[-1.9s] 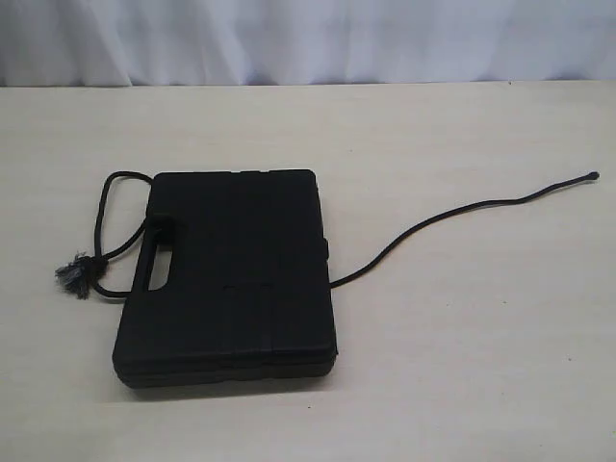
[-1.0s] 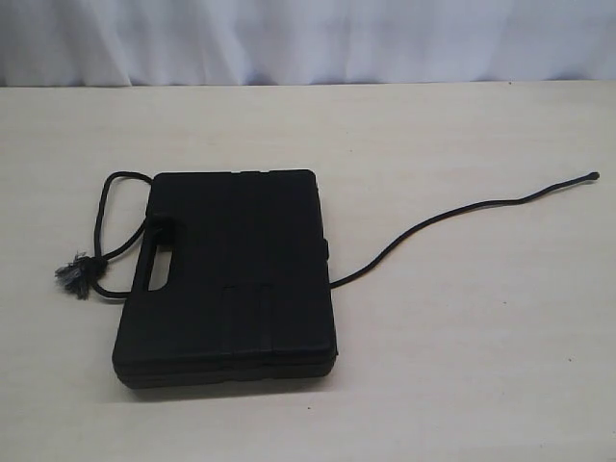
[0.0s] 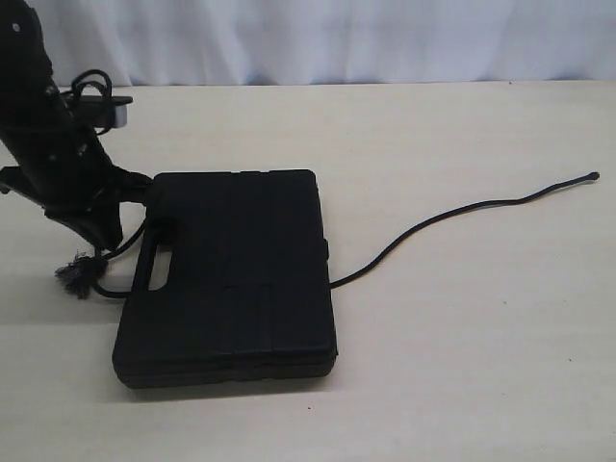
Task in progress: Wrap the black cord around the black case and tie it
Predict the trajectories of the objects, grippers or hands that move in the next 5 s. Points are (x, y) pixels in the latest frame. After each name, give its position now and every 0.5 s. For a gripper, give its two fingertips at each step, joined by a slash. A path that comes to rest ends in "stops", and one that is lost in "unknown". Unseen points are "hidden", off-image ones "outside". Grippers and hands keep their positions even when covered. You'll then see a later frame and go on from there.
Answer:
black plastic case: (229, 277) (229, 277) (229, 277) (239, 272) (252, 265) (269, 258) (293, 253) (297, 252) (302, 251) stops
black cord: (298, 245) (298, 245) (298, 245) (303, 245) (308, 245) (315, 245) (326, 244) stops
left gripper: (117, 244)/(106, 250) (138, 255)/(120, 256) (159, 265)/(135, 262) (175, 246)/(154, 253) (190, 221)/(174, 239) (209, 199)/(196, 226) (239, 196)/(218, 217) (241, 200)/(219, 220) (245, 197)/(225, 218) stops
right gripper: outside outside outside outside outside (518, 176)/(499, 207) (408, 159)/(392, 193) (371, 221)/(322, 289) (322, 281)/(284, 346) (319, 280)/(294, 337) (327, 269)/(298, 332)

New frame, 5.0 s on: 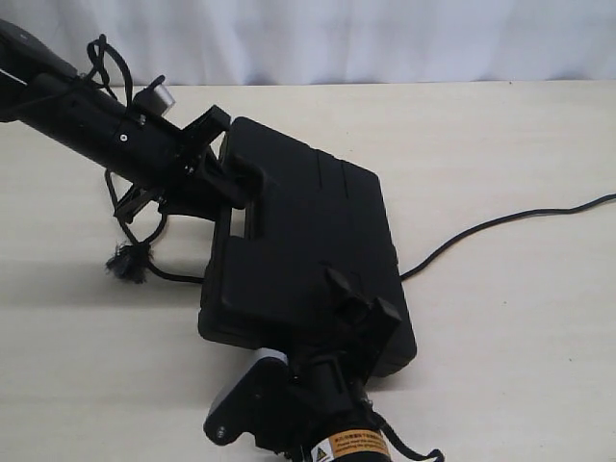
black plastic case: (307, 250) (310, 245) (310, 244) (319, 228) (328, 213) (342, 185) (352, 163) (355, 163) (357, 171) stops
black cord: (329, 244) (329, 244) (329, 244) (324, 244) (319, 244) (309, 238) (303, 233) (303, 233) (304, 230) (307, 222) (311, 217)
left gripper: (248, 197)/(229, 217) (256, 190)/(237, 209) (260, 188)/(240, 209) (228, 211)/(212, 228) (197, 235)/(185, 247) (182, 238)/(169, 248) (177, 228)/(161, 237) (177, 216)/(159, 225) (157, 224)/(136, 230) (122, 239)/(86, 238) (122, 249)/(97, 249)
right gripper: (327, 269)/(298, 332) (318, 280)/(298, 332) (318, 279)/(298, 332) (340, 270)/(299, 312) (362, 260)/(299, 293) (380, 234)/(316, 261) (393, 210)/(333, 233) (408, 195)/(349, 212) (419, 195)/(357, 208) (408, 210)/(347, 228) (404, 217)/(343, 236)

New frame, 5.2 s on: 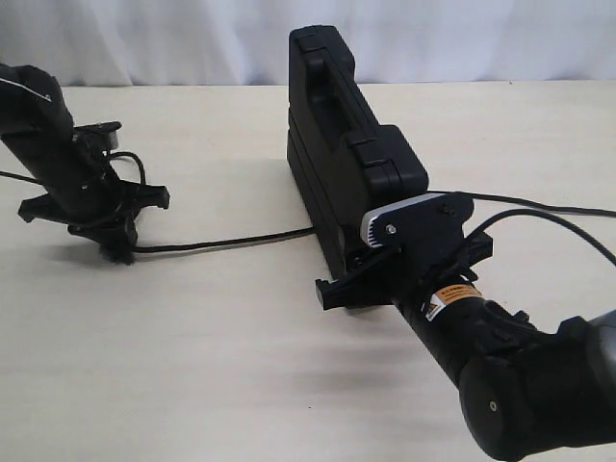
black plastic case: (352, 173) (352, 173) (347, 172) (323, 170) (316, 181) (310, 193) (310, 193) (310, 193) (306, 201) (288, 244) (284, 253)
black cord: (313, 215) (338, 198) (363, 188) (371, 177) (373, 174) (375, 171) (375, 171) (375, 171) (376, 171) (379, 181) (379, 183)
left gripper: (131, 251)/(117, 254) (186, 223)/(175, 233) (200, 190)/(190, 203) (245, 163)/(234, 175) (256, 154)/(246, 167) (267, 144)/(257, 158) (267, 144)/(257, 158) (267, 144)/(257, 158) (260, 134)/(255, 152) (229, 79)/(245, 123) (260, 185)/(242, 221)
right gripper: (404, 217)/(343, 236) (404, 217)/(343, 236) (401, 217)/(342, 239) (390, 218)/(340, 251) (392, 226)/(353, 256) (395, 234)/(366, 260) (372, 58)/(369, 76) (339, 30)/(325, 67) (340, 42)/(348, 76) (338, 32)/(344, 69) (341, 27)/(346, 66)

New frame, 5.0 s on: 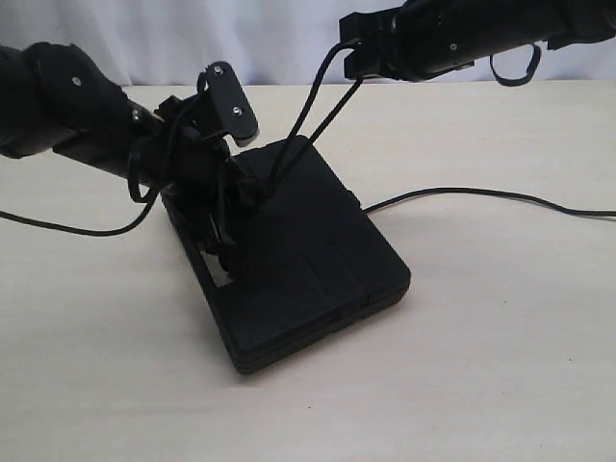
black plastic case: (284, 253) (284, 253) (291, 253) (291, 253) (291, 253) (291, 253) (291, 253) (295, 255) (302, 258) (310, 263) (312, 266)
black cord: (379, 183) (379, 183) (385, 184) (388, 188) (389, 189) (389, 189) (389, 187) (373, 181) (347, 173) (329, 178) (318, 188)
left gripper: (260, 185)/(242, 221) (276, 193)/(263, 207) (290, 202)/(282, 213) (290, 209)/(284, 220) (290, 210)/(284, 221) (291, 210)/(285, 221) (291, 211)/(285, 223) (285, 212)/(278, 225) (274, 213)/(268, 227) (272, 220)/(265, 234) (273, 231)/(266, 244)
right gripper: (341, 27)/(346, 66) (343, 26)/(346, 66) (500, 10)/(500, 49) (561, 164)/(597, 169) (575, 196)/(610, 222) (583, 203)/(605, 225) (580, 205)/(591, 214) (536, 178)/(542, 187) (473, 139)/(476, 153) (419, 147)/(423, 163) (384, 167)/(389, 183)

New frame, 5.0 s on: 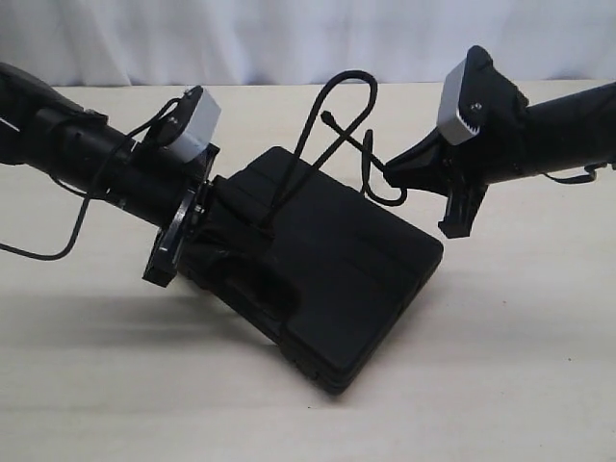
black plastic case: (312, 266) (301, 260) stops
black cord: (318, 188) (306, 178) (300, 171) (298, 169) (292, 165) (289, 161) (288, 160) (289, 161) (293, 167) (296, 173) (303, 174)
left gripper: (273, 231)/(266, 244) (262, 214)/(255, 225) (260, 208)/(255, 219) (263, 209)/(257, 219) (264, 208)/(258, 218) (272, 168)/(267, 179) (283, 103)/(280, 116) (292, 46)/(290, 60) (287, 24)/(285, 36) (283, 1)/(281, 11) (271, 8)/(282, 27)
right gripper: (384, 167)/(389, 183) (390, 153)/(395, 168) (378, 134)/(382, 148) (366, 126)/(370, 139) (334, 108)/(338, 122) (314, 95)/(319, 110) (314, 95)/(319, 110) (315, 88)/(317, 106) (318, 56)/(307, 90) (322, 24)/(296, 74) (332, 28)/(323, 59)

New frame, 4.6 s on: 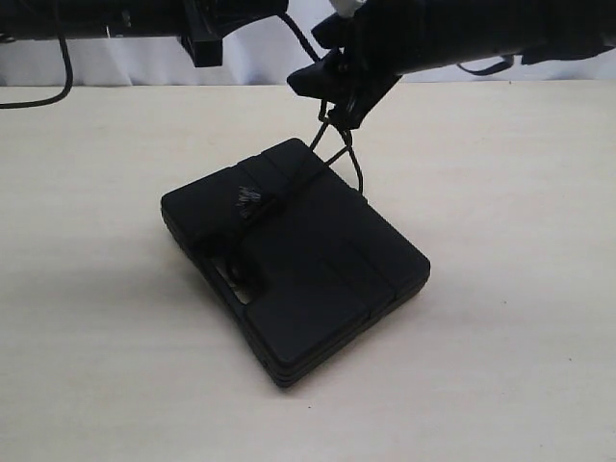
black plastic case: (296, 258) (296, 258) (296, 258) (296, 258) (296, 258) (297, 258) (288, 260) (226, 239) (197, 204) (200, 223) (216, 220)
black cord: (296, 173) (305, 174) (321, 175) (337, 175) (337, 176) (337, 176) (333, 177) (323, 172) (316, 161) (319, 189) (330, 196)
left gripper: (287, 1)/(285, 11) (269, 9)/(281, 29) (247, 98)/(255, 120) (229, 211)/(217, 226) (231, 224)/(212, 236) (240, 252)/(212, 258) (236, 258)/(218, 261) (174, 206)/(158, 215) (133, 189)/(117, 199) (139, 199)/(123, 211) (158, 192)/(142, 203)
right gripper: (313, 33)/(289, 82) (335, 28)/(329, 55) (399, 23)/(403, 37) (466, 31)/(469, 47) (464, 40)/(467, 56) (462, 41)/(466, 56) (462, 44)/(465, 61) (503, 55)/(508, 70) (577, 98)/(584, 107) (583, 155)/(590, 164) (601, 173)/(606, 182)

